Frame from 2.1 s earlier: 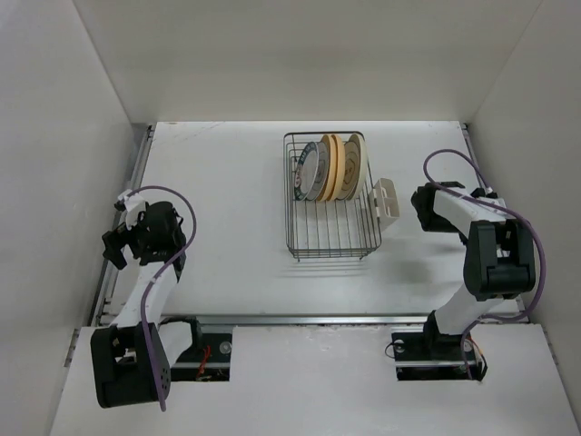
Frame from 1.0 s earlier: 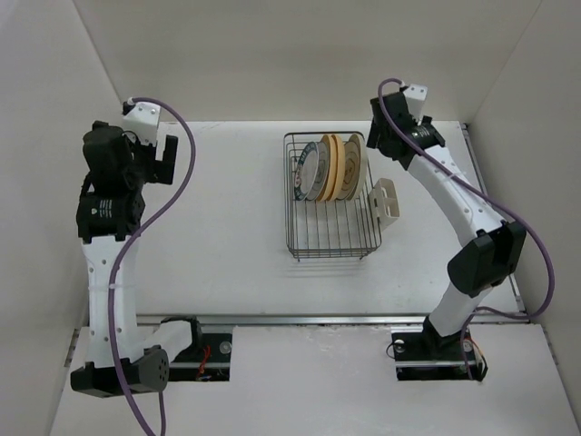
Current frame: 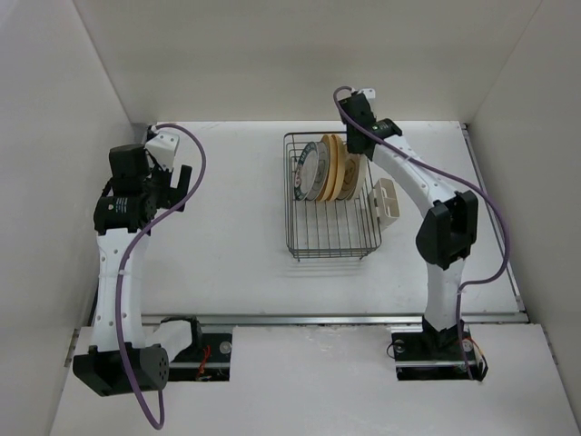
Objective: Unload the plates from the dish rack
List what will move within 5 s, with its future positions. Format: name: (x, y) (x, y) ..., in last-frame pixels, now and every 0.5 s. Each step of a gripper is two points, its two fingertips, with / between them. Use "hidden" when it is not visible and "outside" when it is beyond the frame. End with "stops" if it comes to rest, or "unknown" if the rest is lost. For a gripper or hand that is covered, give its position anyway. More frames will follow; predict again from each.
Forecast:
cream plate: (356, 167) (356, 167) (359, 164) (363, 135) (345, 113) (287, 139) (238, 192) (231, 197) (222, 201) stops
robot's left gripper: (138, 184)/(179, 194) (139, 186)/(179, 196) (140, 186)/(181, 196) (140, 187)/(180, 197) (167, 178)/(204, 186) (196, 169)/(224, 169) (209, 181)/(214, 181) (193, 188)/(196, 188) (193, 202)/(196, 201) (190, 205)/(199, 203) (176, 187)/(189, 184)
robot's right gripper: (360, 145)/(366, 145) (362, 146)/(366, 146) (369, 143)/(372, 143) (398, 118)/(399, 118) (395, 93)/(396, 93) (309, 126)/(310, 126) (259, 169)/(259, 169) (246, 161)/(267, 153) (321, 124)/(342, 126) (361, 155)/(379, 162) (360, 162)/(361, 163)

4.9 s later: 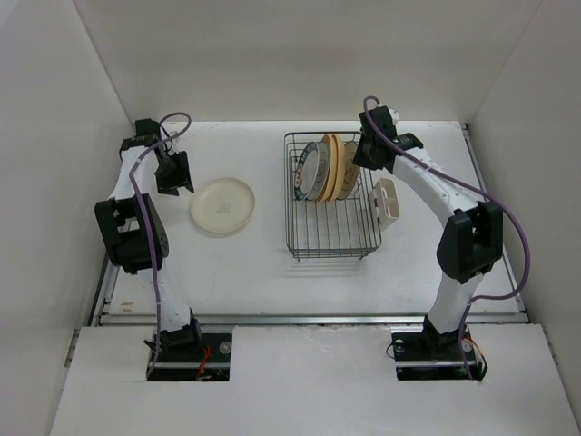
white plate with thin dark rim: (348, 170) (350, 166) (362, 138) (262, 182) (232, 267) (232, 272) stops
orange plate: (335, 168) (335, 168) (335, 168) (335, 168) (335, 168) (335, 168) (335, 168) (335, 168) (335, 168) (337, 167) (341, 158)
robot's left gripper: (180, 193)/(193, 190) (158, 184)/(174, 183) (148, 191)/(165, 190) (130, 196)/(151, 192) (128, 203)/(148, 199) stops
robot's right gripper: (357, 162)/(360, 163) (364, 158)/(365, 158) (399, 122)/(399, 122) (286, 161)/(287, 161) (244, 248)/(244, 248) (236, 230)/(250, 217) (339, 119)/(356, 121) (343, 148)/(359, 148) (337, 151)/(350, 151) (344, 161)/(348, 160) (351, 150)/(355, 150)

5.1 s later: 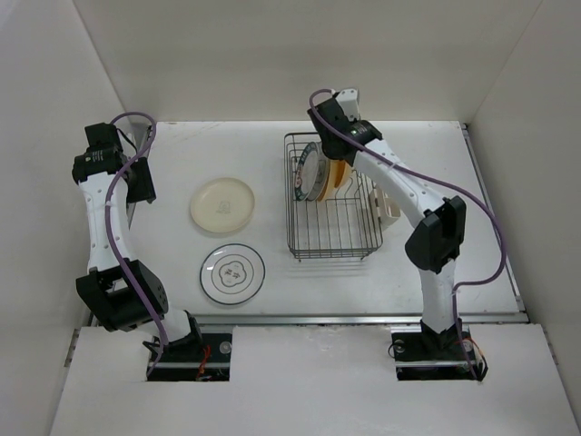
orange plate: (342, 154) hidden (306, 120) (232, 212) (226, 214) (219, 204) (217, 199) (222, 203) stops
robot's left gripper: (129, 205)/(149, 200) (148, 201)/(180, 195) (179, 189)/(206, 188) (180, 196)/(202, 194) (196, 208)/(198, 208) (190, 204)/(192, 203) (191, 204)/(194, 203) (186, 207)/(205, 204) (163, 189)/(187, 187) (158, 199)/(184, 198) (158, 199)/(183, 198)
robot's right gripper: (355, 144)/(359, 144) (396, 111)/(400, 111) (326, 115)/(331, 115) (246, 196)/(249, 195) (238, 201)/(240, 200) (231, 185)/(250, 179) (269, 148)/(297, 145) (301, 145)/(329, 145) (328, 151)/(342, 153) (335, 154)/(340, 155) (347, 148)/(349, 148)

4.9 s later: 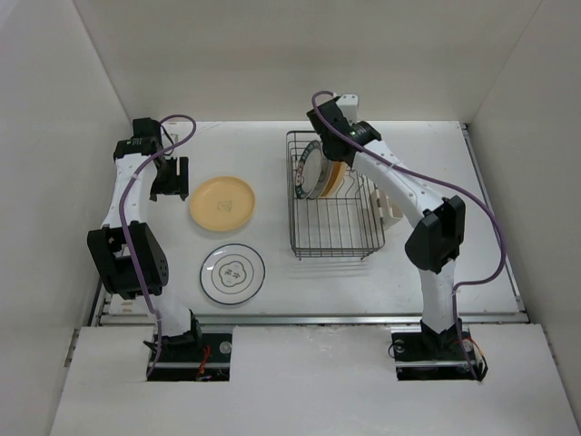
orange plate: (333, 164) (338, 152) (349, 133) (362, 101) (282, 128) (229, 185) (224, 191) (222, 197) (222, 203) stops
robot's left gripper: (158, 199)/(183, 198) (157, 195)/(182, 195) (160, 191)/(185, 191) (181, 185)/(206, 185) (191, 173)/(217, 173) (195, 180)/(207, 179) (193, 184)/(196, 184) (193, 197)/(198, 195) (179, 201)/(200, 199) (160, 193)/(185, 192) (157, 198)/(184, 197)
robot's right gripper: (346, 151)/(348, 151) (357, 139)/(359, 139) (370, 125)/(370, 125) (399, 97)/(399, 97) (310, 119)/(310, 118) (251, 168)/(251, 168) (243, 169)/(263, 160) (270, 142)/(298, 138) (325, 147)/(343, 149) (326, 165)/(335, 166) (335, 166)/(335, 166)

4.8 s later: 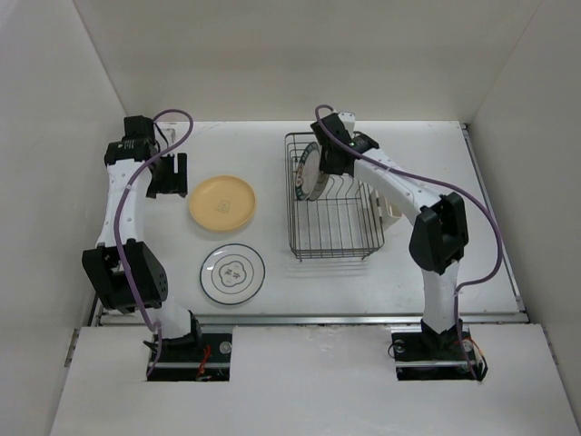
white plate with thin dark rim: (320, 171) (343, 153) (304, 147) (248, 227) (235, 268) (233, 272) (232, 273) (232, 273) (232, 273) (233, 274) (234, 278)
plate with green lettered rim: (307, 171) (308, 172) (309, 173) (309, 173) (309, 173) (309, 173) (309, 173) (310, 172) (326, 149) (277, 179) (242, 269)
robot's left gripper: (157, 195)/(184, 194) (156, 197)/(183, 197) (155, 196)/(183, 195) (138, 197)/(168, 192) stops
robot's right gripper: (331, 168)/(331, 168) (349, 143)/(349, 143) (354, 124)/(355, 124) (247, 230)/(247, 230) (239, 257)/(252, 241) (261, 196)/(285, 181) (314, 141)/(337, 143) (323, 165)/(323, 165) (339, 142)/(339, 142) (272, 183)/(272, 183) (243, 255)/(252, 242)

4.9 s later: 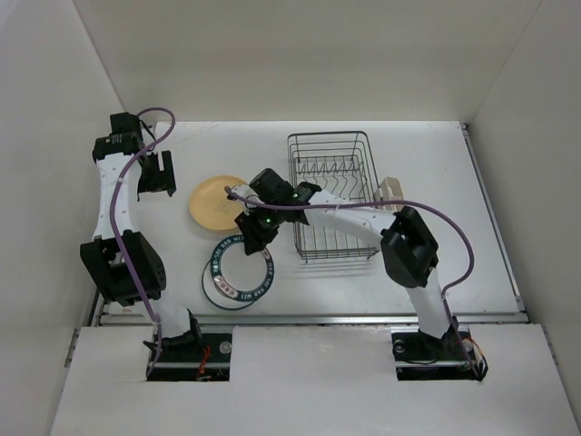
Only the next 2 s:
plate with green lettered rim: (242, 268) (237, 275) stops
robot's right gripper: (246, 254)/(251, 247) (243, 241)/(258, 223) (355, 133)/(387, 142) (478, 144)/(500, 172) (473, 139)/(495, 168)

